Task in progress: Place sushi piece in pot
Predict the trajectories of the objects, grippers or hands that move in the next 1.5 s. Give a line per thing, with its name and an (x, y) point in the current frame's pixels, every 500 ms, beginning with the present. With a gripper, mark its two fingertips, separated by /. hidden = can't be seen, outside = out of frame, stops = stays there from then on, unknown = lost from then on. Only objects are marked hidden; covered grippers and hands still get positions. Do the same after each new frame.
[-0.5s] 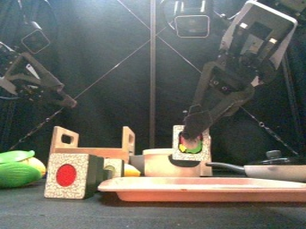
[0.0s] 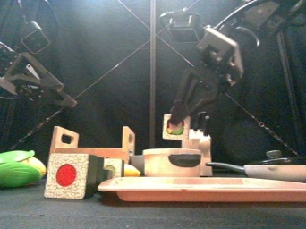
sushi piece with multicolored filling: (176, 127) (166, 140) hidden hidden
right gripper: (173, 123)/(176, 127) (162, 137)/(167, 138) (157, 145)/(164, 146) (154, 150)/(164, 151)

